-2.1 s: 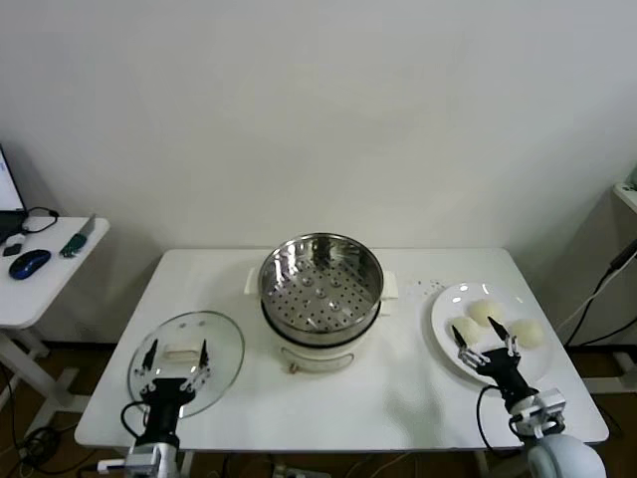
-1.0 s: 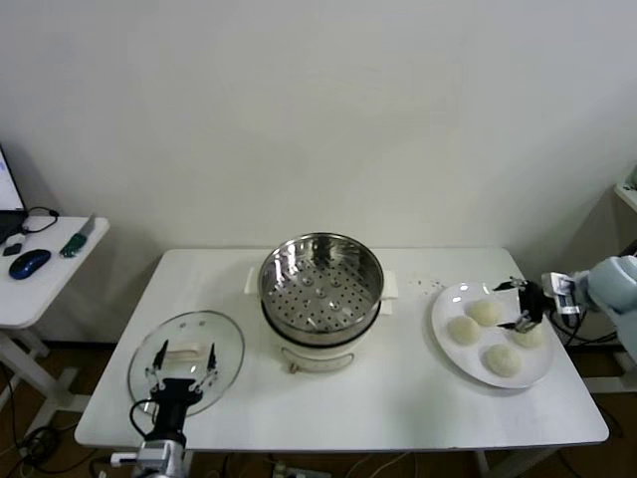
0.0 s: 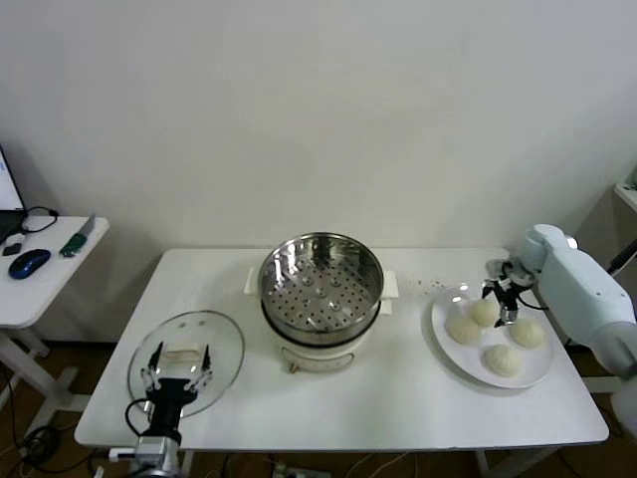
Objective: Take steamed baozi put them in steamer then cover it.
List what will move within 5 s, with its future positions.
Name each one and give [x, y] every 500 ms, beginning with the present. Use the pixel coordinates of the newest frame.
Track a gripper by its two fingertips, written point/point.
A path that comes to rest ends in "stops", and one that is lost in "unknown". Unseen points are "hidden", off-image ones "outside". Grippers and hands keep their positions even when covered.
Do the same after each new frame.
white baozi: [485, 313] [484, 312] [484, 310] [461, 282] [409, 230] [345, 239] [322, 261] [320, 271] stops
robot's left gripper: [162, 341]/[206, 343] [159, 344]/[203, 346] [157, 346]/[202, 349] [155, 348]/[200, 351] [158, 354]/[204, 357] [154, 363]/[200, 366] [151, 371]/[197, 374] [150, 371]/[196, 375] [150, 372]/[196, 375] [153, 367]/[200, 370] [156, 366]/[202, 371]
robot's right gripper: [486, 298]/[497, 328] [483, 296]/[494, 326] [486, 302]/[495, 325] [467, 270]/[480, 293] [392, 221]/[417, 239] [323, 237]/[353, 243] [307, 263]/[337, 263] [309, 270]/[343, 270] [308, 253]/[343, 257] [368, 233]/[395, 258] [443, 271]/[455, 304]

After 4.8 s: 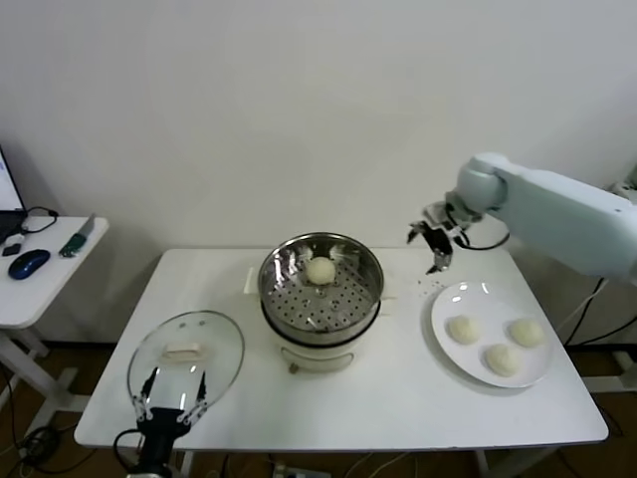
white baozi: [464, 330] [464, 330] [464, 330] [462, 328] [449, 304] [421, 246] [339, 231] [300, 265] [296, 284] [295, 295] [296, 295]
robot's left gripper: [156, 366]/[202, 370] [154, 366]/[200, 370] [152, 370]/[199, 373] [153, 369]/[199, 373] [155, 368]/[201, 372] [164, 368]/[210, 373] [174, 372]/[219, 379] [175, 376]/[221, 384] [173, 374]/[219, 382] [172, 371]/[218, 380] [164, 374]/[210, 382]
robot's right gripper: [418, 248]/[435, 279] [459, 295]/[468, 327] [466, 311]/[473, 343] [464, 317]/[471, 345] [462, 303]/[467, 329] [418, 234]/[421, 259] [340, 222]/[343, 249] [303, 254]/[308, 281] [298, 281]/[304, 307] [300, 276]/[307, 307] [347, 244]/[356, 276]

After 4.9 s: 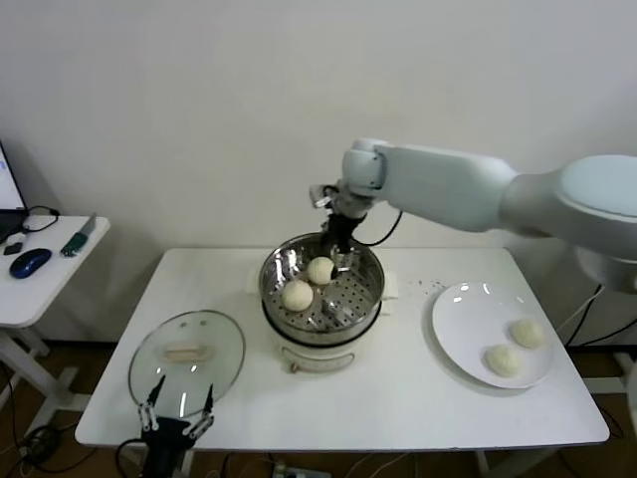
white baozi: [503, 360] [503, 360] [503, 360] [503, 360] [503, 360] [496, 349] [468, 307] [409, 261] [350, 273] [329, 309] [328, 313]
robot's left gripper: [165, 373]/[211, 382] [163, 371]/[209, 379] [160, 375]/[206, 382] [159, 378]/[205, 384] [159, 379]/[204, 385] [160, 379]/[206, 385] [162, 379]/[208, 385] [161, 382]/[207, 389] [158, 385]/[205, 391] [155, 388]/[202, 394] [156, 390]/[202, 395]
robot's right gripper: [330, 248]/[339, 279] [424, 260]/[435, 292] [480, 310]/[494, 343] [498, 339]/[514, 373] [502, 348]/[518, 379] [499, 344]/[512, 372] [470, 294]/[489, 319] [397, 244]/[426, 260] [330, 269]/[363, 273] [316, 308]/[349, 304] [313, 313]/[351, 307]

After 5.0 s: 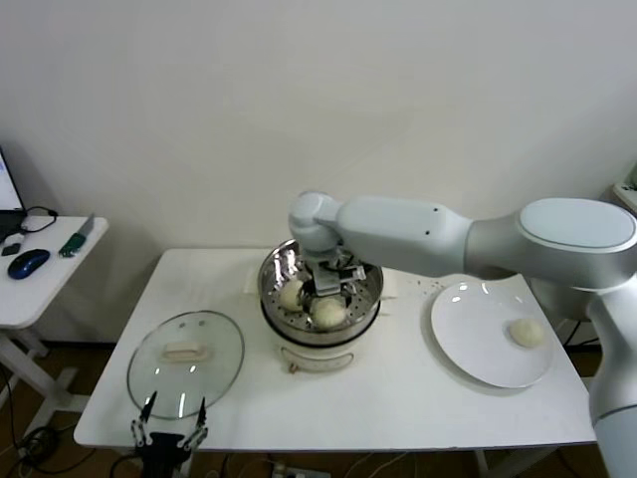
white baozi: [527, 333] [527, 333] [527, 333] [527, 333] [527, 333] [527, 333] [521, 321] [475, 273] [403, 238] [361, 251] [345, 277]
robot's left gripper: [156, 390]/[202, 395] [157, 389]/[203, 394] [160, 381]/[206, 386] [158, 379]/[204, 384] [159, 379]/[205, 384] [159, 381]/[206, 387] [160, 383]/[206, 389] [172, 376]/[218, 383] [183, 366]/[229, 376] [182, 359]/[228, 369] [177, 359]/[223, 368]
robot's right gripper: [313, 313]/[351, 307] [322, 272]/[359, 281] [404, 239]/[422, 270] [486, 279]/[500, 311] [519, 310]/[532, 341] [526, 319]/[539, 351] [527, 320]/[537, 346] [477, 263]/[482, 288] [403, 219]/[406, 244] [356, 240]/[360, 266] [350, 268]/[355, 294]

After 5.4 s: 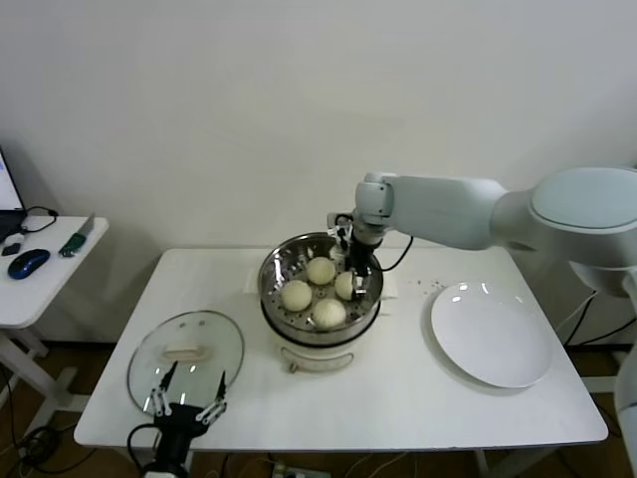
glass lid with white handle: [186, 363] [186, 363] [186, 363] [186, 363] [186, 363] [186, 363] [186, 363] [186, 362] [179, 356] [160, 343] [146, 322]
robot's left gripper: [176, 360]/[222, 369] [171, 360]/[217, 369] [158, 348]/[204, 359] [163, 333]/[201, 353] [173, 338]/[188, 364] [177, 337]/[184, 362] [175, 325]/[181, 350] [176, 316]/[182, 338] [180, 321]/[183, 330] [170, 317]/[171, 319] [137, 285]/[138, 287]
robot's right gripper: [352, 270]/[357, 300] [352, 254]/[357, 284] [351, 220]/[347, 252] [397, 201]/[376, 225] [449, 223]/[420, 235] [492, 265]/[460, 272] [508, 289]/[474, 295] [510, 302]/[477, 309] [509, 306]/[476, 314] [510, 307]/[476, 316] [504, 304]/[471, 314]

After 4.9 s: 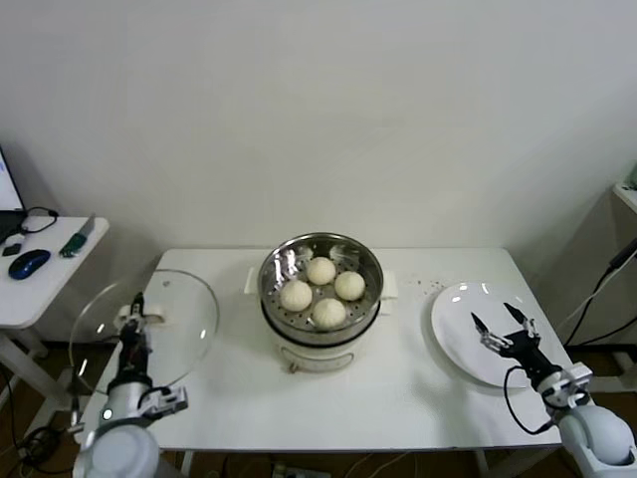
glass lid with white handle: [144, 333] [176, 286] [247, 266] [307, 271] [322, 277] stops
robot's left gripper: [141, 294]/[142, 297] [153, 244]/[155, 247] [244, 224]/[245, 227] [305, 232]/[305, 235] [322, 238]/[322, 241] [321, 239]/[321, 242] [318, 242]/[318, 245] [315, 241]/[315, 250] [310, 235]/[314, 262] [266, 247]/[283, 276] [171, 288]/[213, 303]
robot's right gripper: [506, 305]/[473, 314] [495, 301]/[461, 312] [499, 306]/[465, 316] [508, 310]/[474, 320] [509, 314]/[475, 324] [508, 315]/[474, 325] [507, 315]/[473, 325] [507, 315]/[473, 325] [508, 315]/[473, 326] [505, 315]/[470, 326] [497, 313]/[462, 324]

